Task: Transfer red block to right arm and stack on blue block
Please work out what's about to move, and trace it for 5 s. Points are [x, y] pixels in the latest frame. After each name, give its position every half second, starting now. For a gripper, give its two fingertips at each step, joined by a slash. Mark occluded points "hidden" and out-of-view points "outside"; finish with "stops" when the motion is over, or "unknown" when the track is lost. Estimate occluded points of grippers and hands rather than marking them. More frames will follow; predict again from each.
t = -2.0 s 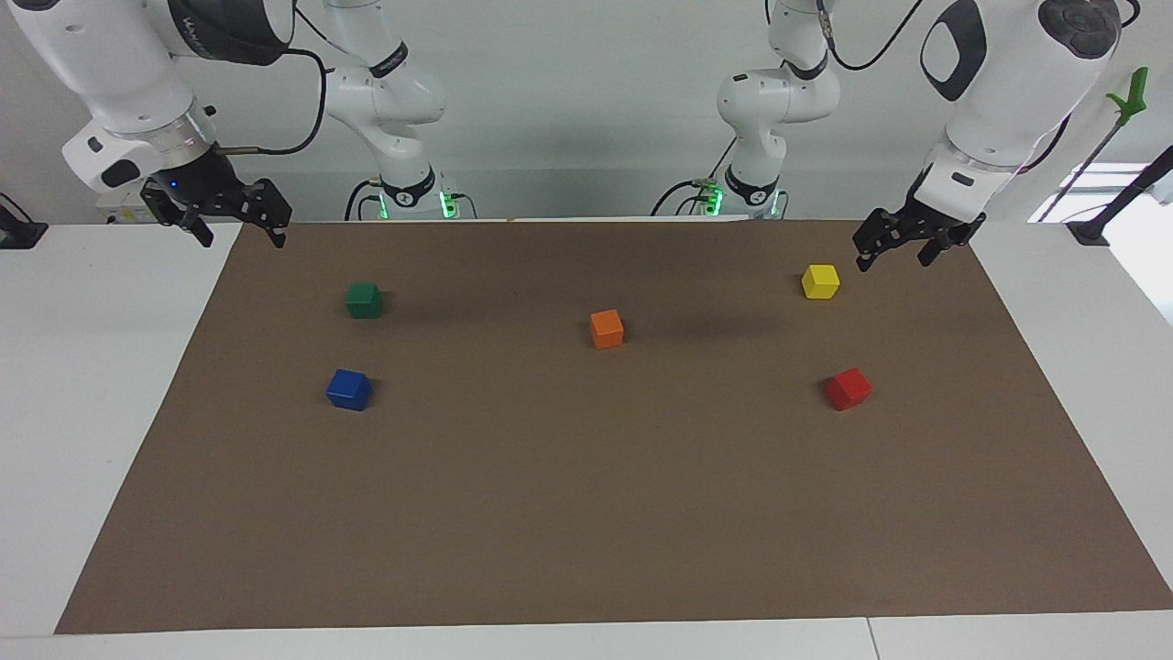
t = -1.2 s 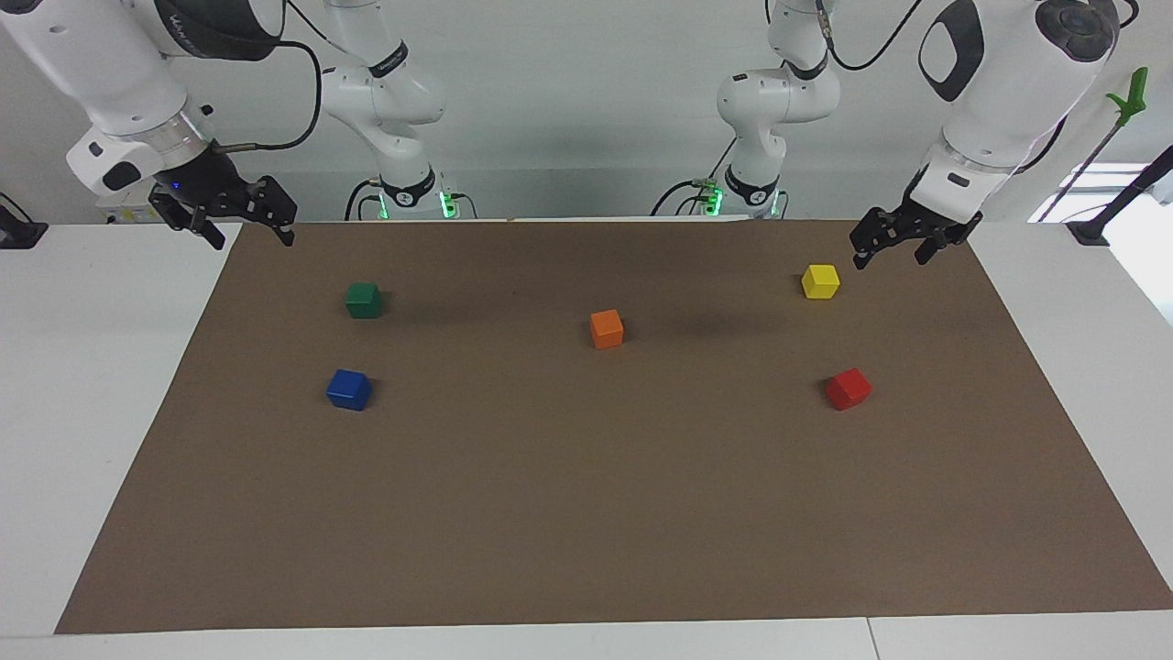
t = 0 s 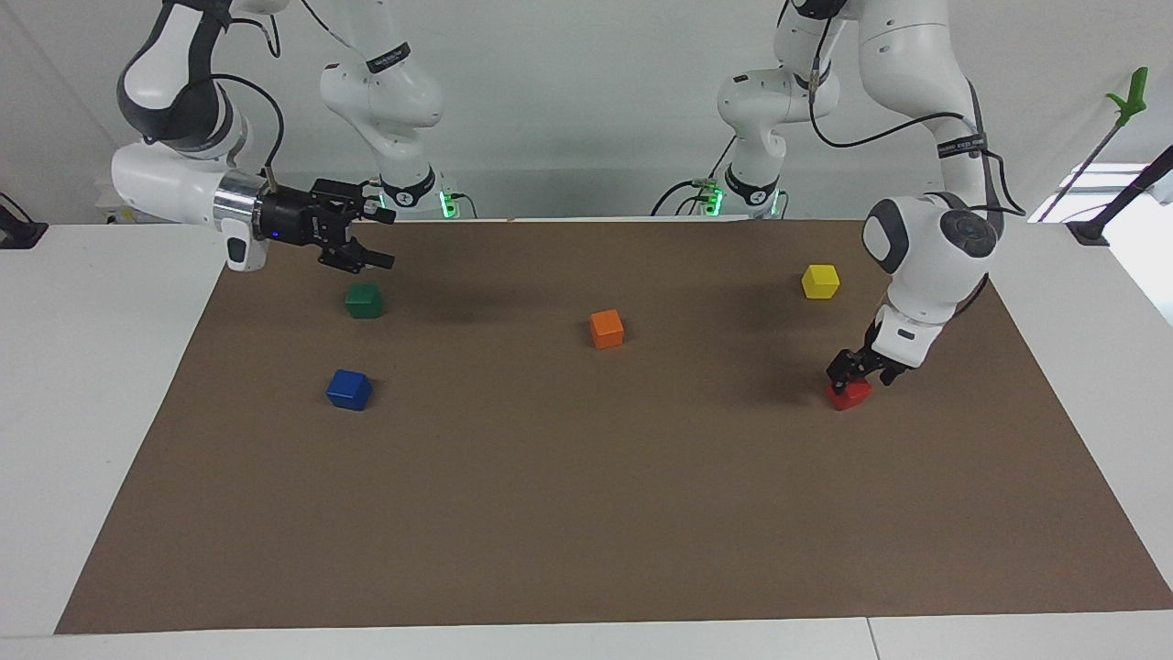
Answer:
red block: [849, 389] [850, 389] [841, 365] [792, 299] [713, 236] [645, 229] [616, 231] [612, 231] [612, 236] [612, 244] [590, 247]
robot's left gripper: [841, 389]/[887, 380] [833, 398]/[870, 389] [838, 383]/[861, 374] [781, 316]/[801, 301] [707, 252]/[714, 229] [646, 251]/[647, 225] [615, 250]/[616, 226] [612, 251]/[613, 227] [613, 252]/[614, 224] [634, 249]/[632, 209] [721, 280]/[716, 243]
robot's right gripper: [393, 262]/[395, 220] [472, 236]/[447, 195] [556, 232]/[520, 199] [586, 258]/[556, 228] [596, 270]/[567, 235] [613, 263]/[588, 226] [628, 257]/[601, 220] [635, 244]/[618, 221] [634, 244]/[617, 221] [632, 250]/[616, 226] [609, 272]/[605, 247]

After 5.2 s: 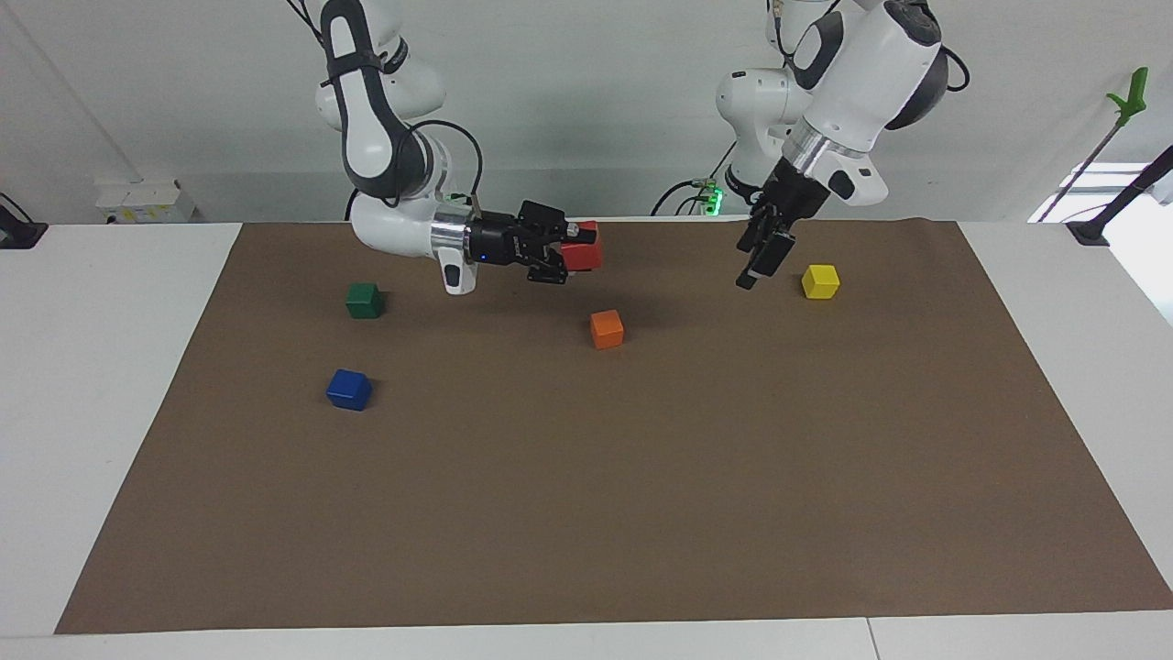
red block: [581, 247] [490, 248] [397, 263] [352, 314] [337, 352] [330, 375] [330, 381] stops
robot's left gripper: [742, 285]/[742, 250] [788, 269]/[823, 244] [863, 265]/[912, 250] [855, 264]/[911, 253] [849, 246]/[906, 239] [846, 237]/[902, 230] [847, 241]/[904, 234] stops
robot's right gripper: [595, 264]/[595, 239] [495, 266]/[510, 243] [379, 275]/[410, 265] [347, 331]/[378, 333] [321, 363]/[352, 370] [318, 383]/[349, 393] [320, 385]/[349, 397] [320, 386]/[348, 398] [308, 379]/[355, 399] [283, 367]/[335, 384] [231, 307]/[296, 312]

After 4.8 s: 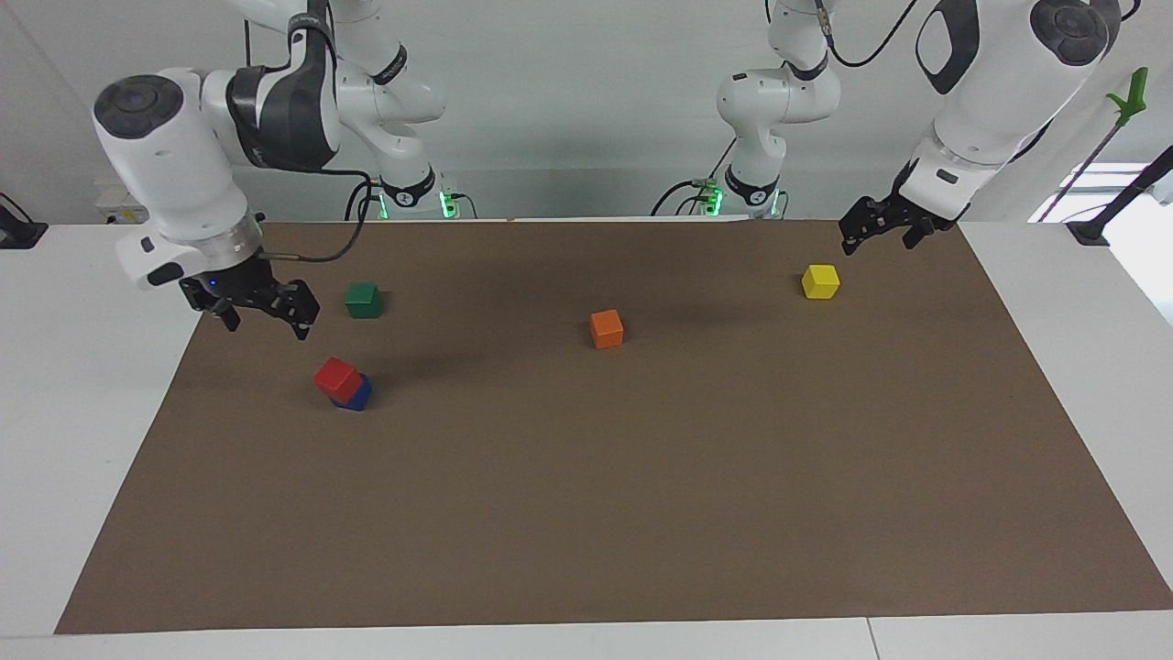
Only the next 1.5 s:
robot's right gripper: [238, 326]/[302, 334] [230, 252]/[295, 253] [226, 225]/[291, 226] [218, 234]/[285, 236]

